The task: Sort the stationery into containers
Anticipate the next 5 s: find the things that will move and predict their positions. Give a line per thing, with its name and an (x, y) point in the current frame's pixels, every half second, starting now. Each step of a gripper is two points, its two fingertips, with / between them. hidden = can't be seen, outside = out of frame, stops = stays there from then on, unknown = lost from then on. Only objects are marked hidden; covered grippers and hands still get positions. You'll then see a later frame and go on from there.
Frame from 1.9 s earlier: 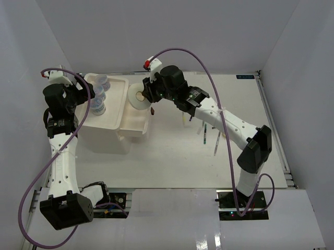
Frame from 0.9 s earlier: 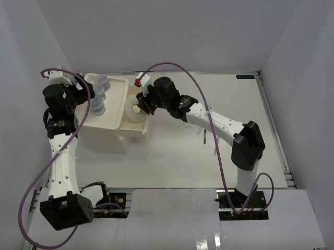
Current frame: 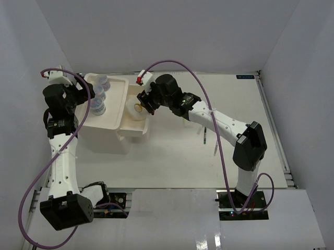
beige masking tape roll: hidden hidden hidden (231, 132) (231, 132) (231, 132) (219, 116) (207, 98) (156, 89) (140, 100) (140, 102)
robot's right gripper: (141, 104)/(148, 95) (133, 96)/(140, 87) (131, 107)/(138, 98) (144, 96)/(154, 86) (221, 111)/(235, 111) (232, 129)/(241, 133) (236, 135)/(237, 136) (232, 114)/(232, 115) (160, 84)/(161, 84) (141, 95)/(149, 93) (165, 101)/(172, 97)

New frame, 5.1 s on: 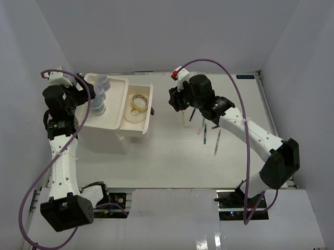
cream drawer with brown handle: (135, 110) (134, 110) (122, 109) (111, 108) stops
cream drawer with brown handle: (114, 118) (114, 118) (114, 118) (114, 118) (114, 118) (114, 118) (114, 118) (114, 118) (118, 118) (127, 119) (136, 119)
robot's right gripper: (168, 102)/(175, 97) (151, 114)/(153, 108) (137, 111)/(139, 104) (126, 110)/(127, 102) (130, 114)/(132, 105) (134, 119)/(136, 109) (131, 121)/(133, 111) (128, 120)/(130, 111) (129, 119)/(129, 118) (143, 119)/(143, 119) (155, 119)/(156, 118)

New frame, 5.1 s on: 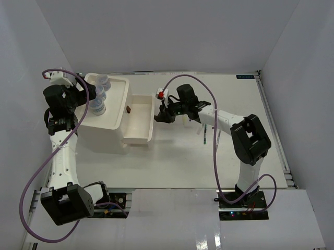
grey and white pen: (217, 143) (217, 143) (217, 143) (218, 142) (220, 142) (212, 135) (160, 103) (147, 110) (137, 119) (141, 119) (147, 117)
robot's right gripper: (156, 119)/(157, 117) (172, 113)/(182, 103) (208, 113)/(226, 113) (213, 136)/(225, 139) (219, 140)/(222, 141) (214, 134)/(215, 134) (158, 99)/(159, 99) (142, 104)/(150, 105) (184, 98)/(192, 98) (202, 112)/(208, 113) (203, 114)/(206, 115)

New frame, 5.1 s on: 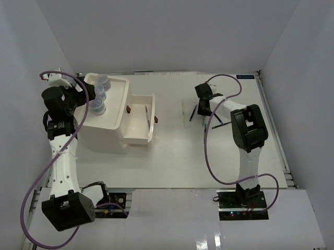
pale green pen: (204, 116) (203, 114) (203, 105) (167, 105) (138, 119) (128, 122) (130, 121) (140, 120) (146, 119) stops
yellow highlighter pen: (183, 114) (183, 114) (183, 114) (183, 114) (183, 114) (183, 114) (184, 113) (184, 112) (173, 100) hidden hidden
robot's right gripper: (203, 114)/(206, 114) (204, 113)/(205, 113) (205, 103)/(206, 103) (166, 100)/(168, 100) (141, 105)/(148, 105) (172, 95)/(179, 95) (183, 108)/(187, 108) (184, 111)/(185, 111) (180, 90)/(181, 90) (145, 109)/(148, 109) (152, 110)/(157, 108)

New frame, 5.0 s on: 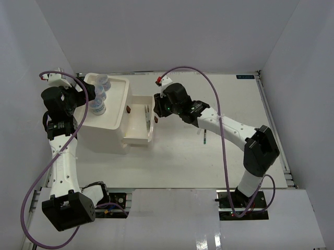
cream drawer with brown handle: (138, 119) (138, 119) (129, 118) (116, 117) (110, 117) stops
grey and white pen: (149, 117) (149, 117) (140, 116) hidden hidden hidden hidden hidden hidden hidden hidden
pale green pen: (147, 119) (147, 119) (138, 117) hidden hidden hidden hidden hidden hidden hidden hidden
dark green pen: (205, 134) (205, 134) (205, 134) (205, 134) (205, 134) (205, 134) (205, 134) (205, 134) (205, 134) (208, 133) (213, 131)
robot's left gripper: (76, 91)/(93, 86) (76, 91)/(93, 85) (78, 91)/(94, 86) (81, 92)/(96, 86) (81, 92)/(97, 86) (80, 92)/(96, 87) (77, 84)/(94, 79) (103, 82)/(118, 81) (139, 91)/(154, 91) (153, 101)/(169, 103) (168, 113)/(182, 121)
robot's right gripper: (154, 110)/(158, 108) (158, 121)/(161, 117) (147, 121)/(149, 116) (131, 117)/(132, 112) (124, 118)/(125, 113) (151, 112)/(160, 101) (203, 120)/(220, 120) (207, 135)/(217, 135) (203, 134)/(210, 135) (208, 134)/(209, 134) (213, 127)/(214, 127)

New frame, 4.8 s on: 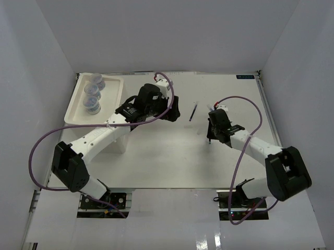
dark green pen: (210, 133) (218, 130) (221, 137) (222, 137) (223, 139) (222, 141) stops
robot's left gripper: (164, 109)/(179, 114) (176, 120)/(186, 131) (178, 119)/(190, 127) (188, 120)/(201, 123) (188, 126)/(197, 124) (185, 130)/(194, 127) (181, 127)/(189, 122) (181, 123)/(188, 119) (183, 124)/(189, 121) (187, 126)/(192, 124) (185, 128)/(190, 128)
robot's right gripper: (210, 133)/(210, 133) (218, 130)/(219, 130) (220, 139)/(221, 139) (222, 139)/(223, 139) (222, 141)/(223, 141) stops

